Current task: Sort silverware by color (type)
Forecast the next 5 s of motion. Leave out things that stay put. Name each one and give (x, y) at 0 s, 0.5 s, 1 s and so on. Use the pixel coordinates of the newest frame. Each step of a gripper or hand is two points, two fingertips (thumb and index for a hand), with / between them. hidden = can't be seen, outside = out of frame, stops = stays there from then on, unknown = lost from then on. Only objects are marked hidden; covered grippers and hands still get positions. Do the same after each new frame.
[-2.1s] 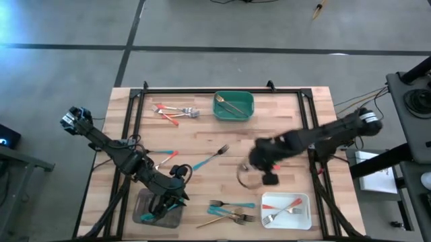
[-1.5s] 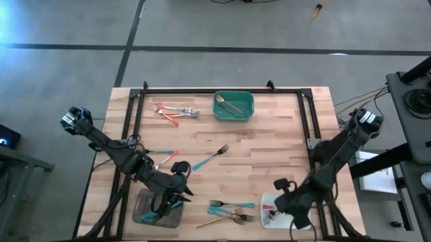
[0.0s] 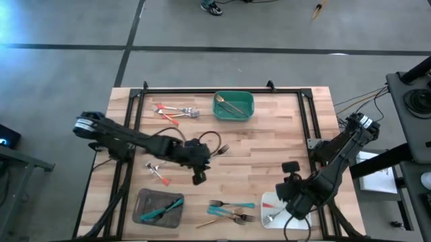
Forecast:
teal-handled black fork: (211, 157) (211, 157) (211, 157) (211, 159) (212, 161) (212, 161) (212, 161) (210, 162) (208, 163) (205, 163) (188, 180)
gloved human hand: outside outside outside outside outside outside (131, 15)/(136, 20) (111, 54)/(118, 56) (91, 93)/(100, 93) (71, 132)/(82, 130) outside
robot's left gripper: (209, 164)/(210, 168) (214, 160)/(215, 163) (210, 151)/(211, 154) (210, 150)/(211, 154) (209, 153)/(211, 157) (214, 156)/(215, 160) (211, 159)/(212, 163) (211, 159)/(212, 163) (211, 161)/(211, 161) (208, 165)/(208, 165) (175, 186)/(175, 186)
robot's right gripper: (284, 188)/(284, 186) (282, 180)/(282, 178) (281, 180)/(281, 178) stops

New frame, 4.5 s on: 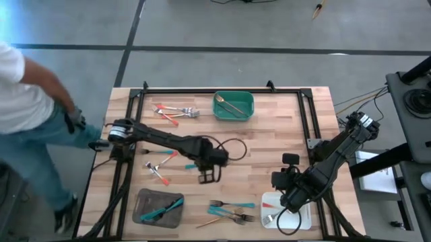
teal-handled black fork: (205, 163) (188, 180) (171, 197) (161, 207) stops
red-handled silver fork: (165, 161) (165, 161) (165, 161) (165, 161) (165, 161) (165, 161) (165, 161) (165, 161) (170, 157) (178, 151) (196, 140)
red-handled silver fork: (158, 173) (158, 173) (158, 173) (158, 173) (158, 173) (158, 173) (158, 173) (158, 173) (165, 176) (173, 177) (182, 176)
robot's left gripper: (208, 165)/(208, 165) (175, 186)/(175, 186) (155, 209)/(155, 209) (158, 206)/(158, 209) (170, 182)/(171, 188) (163, 161)/(165, 166) (162, 158)/(164, 163) (160, 160)/(162, 165) (165, 163)/(166, 163) (175, 149)/(175, 149) (199, 140)/(199, 140)
robot's right gripper: (278, 179)/(278, 177) (279, 178)/(279, 176) (278, 176)/(278, 174) (277, 176)/(277, 174) (278, 175)/(278, 173) (278, 175)/(278, 173) (278, 175)/(278, 173) (277, 173)/(277, 171) (277, 174)/(277, 172) (277, 173)/(277, 171) (265, 155)/(266, 153)

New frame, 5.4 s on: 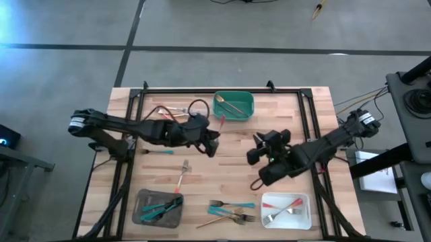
red-handled silver fork: (218, 132) (224, 132) (229, 131) (231, 130) (231, 130) (250, 154) (273, 185) (282, 205) (283, 213) (282, 218) (281, 219)
robot's left gripper: (220, 134)/(220, 134) (228, 135)/(228, 135) (229, 134)/(229, 134) (229, 134)/(229, 134) (228, 129)/(228, 129) (214, 129)/(214, 129) (202, 131)/(202, 131) (202, 132)/(202, 132) (200, 137)/(200, 137) (174, 151)/(174, 151) (178, 167)/(178, 167)
robot's right gripper: (253, 135)/(256, 133) (239, 126)/(245, 124) (231, 120)/(236, 119) (232, 116)/(236, 115) (232, 117)/(232, 117) (239, 136)/(239, 136) (264, 182)/(264, 182) (275, 206)/(275, 206) (274, 209)/(273, 208) (271, 210)/(270, 205) (269, 208)/(269, 203)

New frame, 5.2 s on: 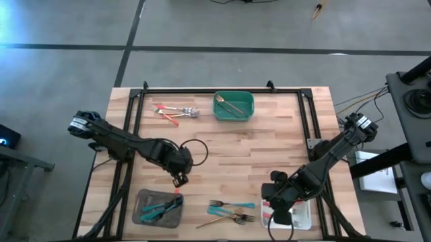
red-handled silver fork: (182, 176) (182, 176) (182, 176) (182, 176) (181, 176) (177, 177) (184, 170) (203, 161) (220, 141) (214, 114) (215, 107)
robot's left gripper: (180, 169)/(180, 169) (182, 168)/(183, 172) (179, 168)/(182, 172) (179, 171)/(182, 175) (180, 172)/(183, 175) (181, 173)/(182, 173) (184, 169)/(184, 169) (208, 156)/(208, 156) (224, 137)/(224, 137) (215, 115)/(215, 115) (215, 103)/(215, 103)
robot's right gripper: (270, 207)/(270, 201) (270, 201)/(270, 195) (269, 199)/(270, 194) (270, 199)/(270, 194) (270, 199)/(270, 194) (270, 199)/(270, 194) (267, 196)/(267, 190) (261, 186)/(261, 181) (250, 157)/(252, 153) (231, 129)/(234, 126) (215, 111)/(217, 109)

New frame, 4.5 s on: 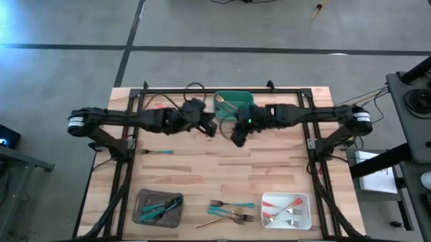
red-handled silver fork: (214, 114) (215, 107) (215, 103) (215, 102) (216, 103) (217, 104) (218, 106) hidden hidden hidden hidden
robot's left gripper: (215, 115)/(215, 115) (215, 103)/(215, 103) (215, 95)/(215, 95) (218, 98)/(218, 98) (219, 100)/(219, 100) (219, 100)/(219, 100) (217, 105)/(219, 108) (199, 110)/(202, 113) (199, 111)/(202, 114) (199, 121)/(201, 124) (190, 128)/(192, 131)
robot's right gripper: (231, 129)/(234, 126) (215, 111)/(217, 109) (214, 111)/(218, 108) (213, 107)/(217, 104) (213, 107)/(214, 106) (214, 106)/(214, 106) (224, 107)/(224, 107) (260, 152)/(260, 152) (280, 199)/(280, 199) (283, 218)/(283, 217) (283, 221)/(282, 218)

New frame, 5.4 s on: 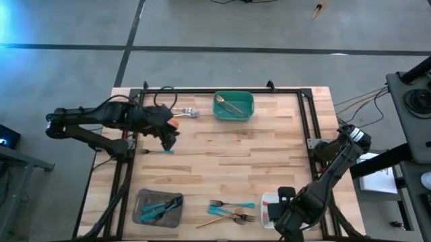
teal-handled black fork: (158, 152) (158, 152) (158, 152) (158, 152) (158, 152) (158, 152) (162, 154) (173, 154) (184, 153) stops
robot's left gripper: (178, 129)/(180, 133) (156, 151)/(156, 155) (157, 155)/(157, 159) (167, 152)/(167, 156) (165, 150)/(166, 154) (167, 150)/(168, 153) (170, 150)/(171, 151) (183, 146)/(183, 146) (194, 144)/(194, 144) (187, 149)/(188, 151) (182, 151)/(185, 156)
robot's right gripper: (284, 222)/(283, 217) (262, 203)/(262, 199) (242, 184)/(243, 180) (237, 171)/(238, 168) (237, 171)/(238, 167) (237, 169)/(238, 166) (237, 167)/(237, 164) (237, 166)/(237, 162) (242, 166)/(242, 162) (246, 165)/(246, 162) (248, 165)/(247, 161)

